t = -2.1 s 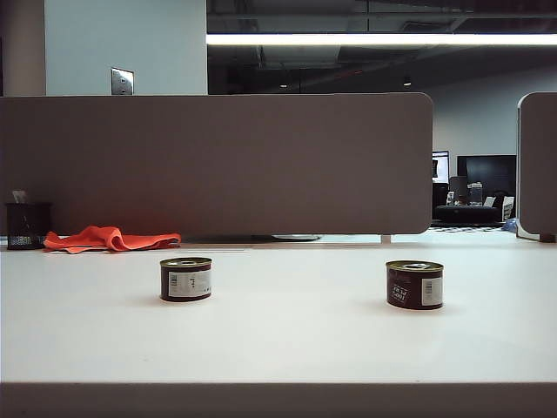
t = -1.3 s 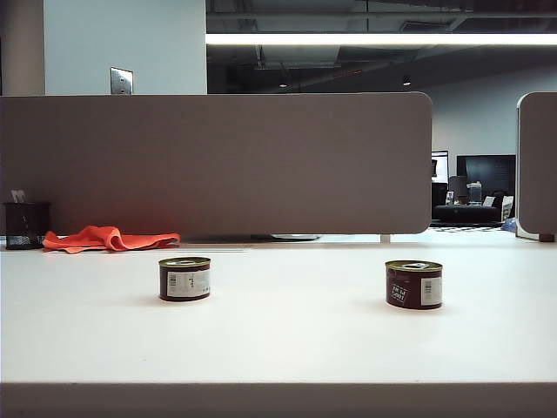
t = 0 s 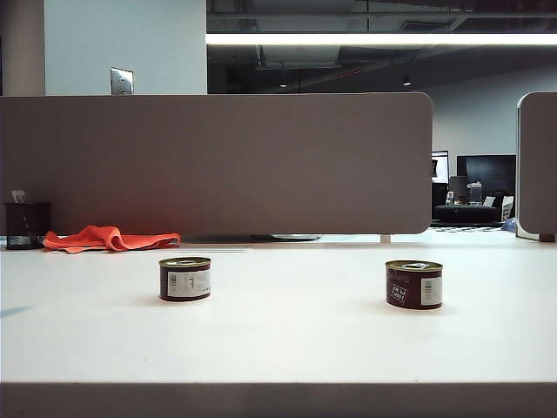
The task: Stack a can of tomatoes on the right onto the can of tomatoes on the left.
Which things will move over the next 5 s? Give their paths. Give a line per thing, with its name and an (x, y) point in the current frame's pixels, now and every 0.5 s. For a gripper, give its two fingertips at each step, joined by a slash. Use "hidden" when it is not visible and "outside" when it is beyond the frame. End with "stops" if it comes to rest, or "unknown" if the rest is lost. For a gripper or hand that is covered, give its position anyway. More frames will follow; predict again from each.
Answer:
dark red tomato can: (414, 285) (414, 285) (414, 285) (414, 285) (414, 285) (414, 285) (415, 284) (416, 283) (401, 267) (319, 175) (248, 167)
robot's left gripper: outside outside outside (20, 32)/(61, 12) (18, 36)/(59, 16) (16, 39)/(58, 18) (14, 41)/(56, 21) (14, 41)/(56, 21) (14, 41)/(56, 20) (14, 42)/(55, 22) (12, 44)/(54, 25)
robot's right gripper: outside (493, 35)/(493, 35) (437, 109)/(501, 114) (427, 167)/(492, 171) (402, 209)/(469, 218) (378, 258)/(445, 255) (388, 275)/(455, 268) (396, 274)/(443, 270) (386, 269)/(432, 267) (302, 153)/(342, 158) (227, 144)/(269, 151)

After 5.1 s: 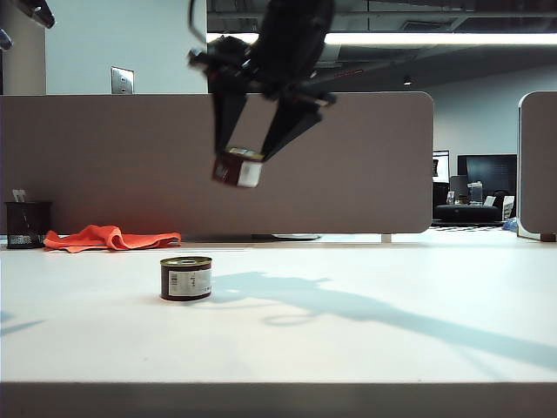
dark red tomato can: (238, 168) (212, 203) (192, 231) (185, 244) stops
robot's left gripper: (11, 45)/(53, 26) (7, 51)/(49, 32) (6, 52)/(48, 33) (7, 52)/(48, 34) (11, 46)/(47, 30) outside outside outside outside outside outside
robot's right gripper: (219, 152)/(261, 158) (187, 204)/(230, 203) (172, 217)/(216, 216) (158, 222)/(212, 221) (228, 81)/(242, 85) outside outside outside outside outside outside

